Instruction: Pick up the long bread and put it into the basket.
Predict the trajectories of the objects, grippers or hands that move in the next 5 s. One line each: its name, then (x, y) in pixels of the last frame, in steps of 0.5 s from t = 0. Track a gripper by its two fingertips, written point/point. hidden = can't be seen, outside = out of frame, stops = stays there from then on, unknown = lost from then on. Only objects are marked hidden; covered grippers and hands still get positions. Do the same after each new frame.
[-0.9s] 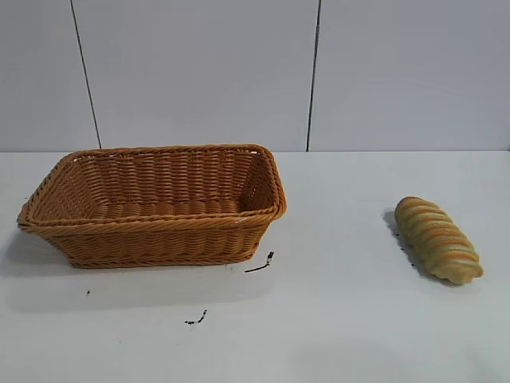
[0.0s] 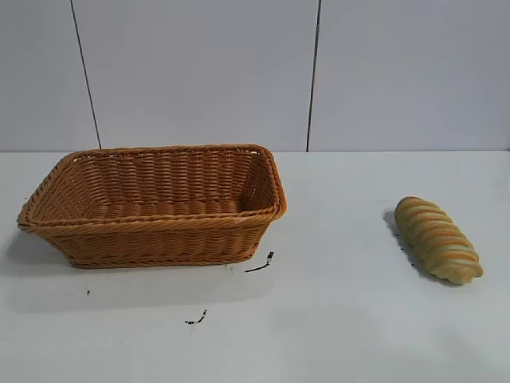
long ridged bread loaf: (437, 239) (437, 239) (437, 239) (437, 239) (438, 240) (438, 240) (438, 241) (413, 192) (380, 128) (347, 64) (204, 102)
black robot gripper: outside outside (466, 136)/(508, 136) (431, 176)/(501, 177) (417, 204)/(489, 204) (420, 222)/(476, 219) (423, 241)/(462, 233) (398, 198)/(434, 188) (366, 136)/(400, 124) (333, 74)/(367, 60) (200, 119)/(217, 102)

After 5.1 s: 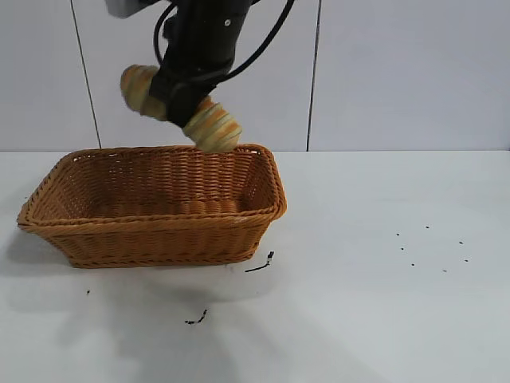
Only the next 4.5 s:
long ridged bread loaf: (181, 109) (165, 164) (148, 205) (142, 221) stops
black robot gripper: (178, 127)/(192, 109) (164, 180)/(176, 164) (155, 207)/(169, 190) (135, 152)/(161, 124) (179, 108)/(235, 94) (303, 87)/(367, 83) (372, 97)/(441, 98) (394, 88)/(468, 91) (460, 90)/(508, 93) outside

